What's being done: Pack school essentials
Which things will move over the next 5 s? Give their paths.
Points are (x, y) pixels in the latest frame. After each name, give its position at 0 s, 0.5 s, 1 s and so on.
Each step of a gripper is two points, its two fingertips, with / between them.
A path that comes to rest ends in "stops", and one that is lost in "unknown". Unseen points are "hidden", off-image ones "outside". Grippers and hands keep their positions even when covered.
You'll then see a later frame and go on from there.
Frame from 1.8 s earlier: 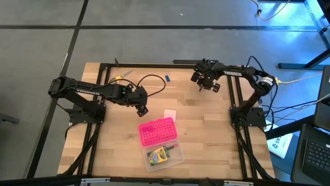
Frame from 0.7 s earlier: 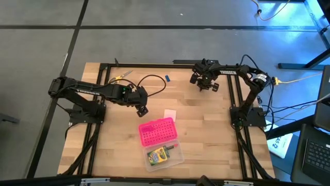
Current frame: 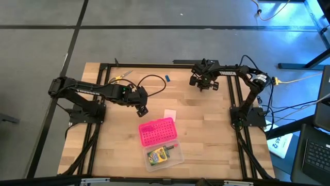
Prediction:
dark pen: (203, 85) (199, 87) (196, 88) (181, 96) (168, 115) (163, 133) (159, 142) (158, 145) stops
robot's left gripper: (143, 99)/(144, 102) (143, 99)/(144, 102) (143, 99)/(144, 102) (142, 102)/(144, 104) (140, 109)/(142, 111) (143, 121)/(144, 124) (141, 128)/(141, 131) stops
robot's right gripper: (200, 88)/(202, 89) (199, 90)/(201, 90) (195, 94)/(196, 94) (183, 98)/(184, 97) (173, 118)/(173, 116) (171, 135)/(170, 133) (166, 142)/(166, 141) (168, 146)/(167, 145) stops

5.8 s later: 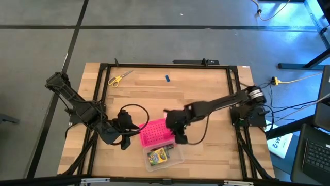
robot's left gripper: (139, 129)/(140, 133) (139, 124)/(141, 127) (134, 107)/(137, 109) (129, 89)/(132, 90) (115, 77)/(118, 77) (116, 80)/(119, 81) (115, 84)/(118, 85) (116, 83)/(119, 84) (116, 84)/(119, 85) stops
robot's right gripper: (171, 135)/(171, 131) (170, 114)/(171, 111) (170, 96)/(171, 93) (171, 88)/(172, 85) (170, 85)/(171, 83) (169, 84)/(170, 82) (169, 83)/(170, 81) stops

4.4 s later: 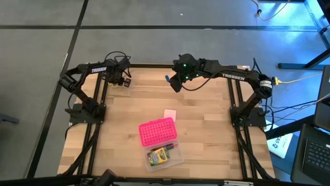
yellow-handled scissors: (119, 79) (119, 79) (119, 79) (119, 79) (120, 80) (120, 81) hidden hidden hidden (153, 144) (153, 139)
robot's left gripper: (116, 84)/(119, 84) (117, 85)/(120, 86) (118, 85)/(121, 86) (119, 86)/(121, 86) (120, 86)/(121, 87) (122, 87)/(122, 87) (127, 94)/(127, 94) (138, 111)/(138, 111) (145, 131)/(145, 132) (146, 153)/(146, 154) (148, 151)/(148, 152)
robot's right gripper: (169, 82)/(170, 79) (169, 81)/(170, 79) (169, 81)/(170, 79) (169, 81)/(170, 79) (169, 81)/(170, 79) (175, 79)/(177, 77) (180, 82)/(181, 79) (185, 87)/(186, 84) (188, 104)/(188, 101) (188, 123)/(187, 119) (174, 128)/(173, 125)

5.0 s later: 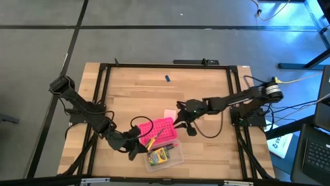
yellow-handled scissors: (153, 139) (153, 138) (153, 138) (155, 144) (156, 149) stops
robot's left gripper: (148, 151)/(148, 152) (148, 150)/(148, 150) (148, 150)/(148, 150) (149, 155)/(150, 155) (150, 158)/(150, 159) (150, 157)/(150, 157) (149, 156)/(150, 156) (149, 155)/(149, 156) (149, 154)/(149, 156) (151, 151)/(151, 153) (152, 147)/(153, 149)
robot's right gripper: (174, 128)/(173, 125) (169, 125)/(168, 122) (169, 119)/(168, 116) (172, 117)/(172, 113) (178, 119)/(177, 115) (178, 120)/(177, 116) (178, 120)/(177, 116) (178, 120)/(177, 116) (178, 120)/(177, 116) (178, 120)/(177, 116) (185, 112)/(184, 108)

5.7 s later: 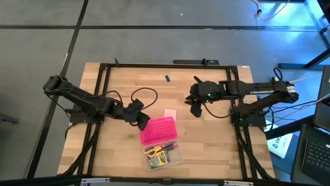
robot's left gripper: (149, 117)/(150, 119) (146, 111)/(147, 112) (144, 100)/(146, 102) (142, 92)/(144, 94) (140, 86)/(143, 87) stops
robot's right gripper: (185, 102)/(186, 99) (174, 92)/(177, 87) (168, 86)/(171, 81) (167, 83)/(169, 78) (169, 77)/(173, 74) (167, 81)/(171, 76) (166, 81)/(170, 77) (165, 79)/(169, 76) (163, 74)/(168, 71) (166, 78)/(170, 75) (165, 81)/(169, 78)

